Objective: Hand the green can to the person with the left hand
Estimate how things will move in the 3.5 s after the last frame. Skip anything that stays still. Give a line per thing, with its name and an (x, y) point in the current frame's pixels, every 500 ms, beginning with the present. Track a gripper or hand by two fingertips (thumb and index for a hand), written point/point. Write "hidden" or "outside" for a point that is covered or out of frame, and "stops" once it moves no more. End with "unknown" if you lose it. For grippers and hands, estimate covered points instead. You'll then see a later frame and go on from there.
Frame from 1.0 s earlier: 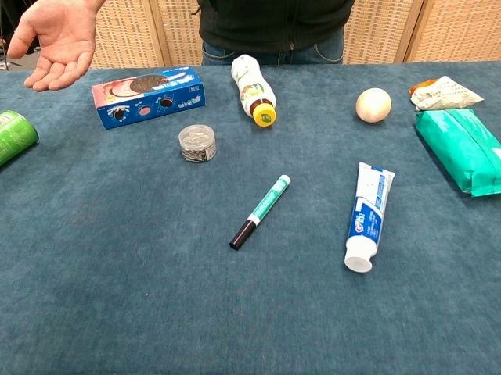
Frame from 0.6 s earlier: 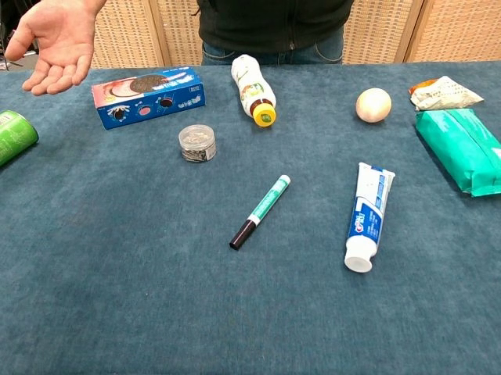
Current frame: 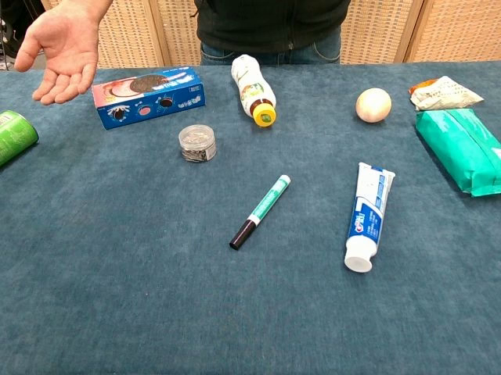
green can: (11, 138) (11, 138) (7, 125) hidden (39, 3) (51, 20) (53, 32) (47, 26)
robot gripper: outside outside outside outside outside (33, 46)/(28, 5) (37, 69)/(31, 17) (8, 67)/(2, 17)
human hand: (20, 69)/(36, 98) (27, 74)/(43, 103) (30, 76)/(46, 105) (28, 74)/(44, 103) (20, 68)/(35, 97) (12, 64)/(26, 89) (9, 67)/(21, 71) (2, 59)/(11, 57)

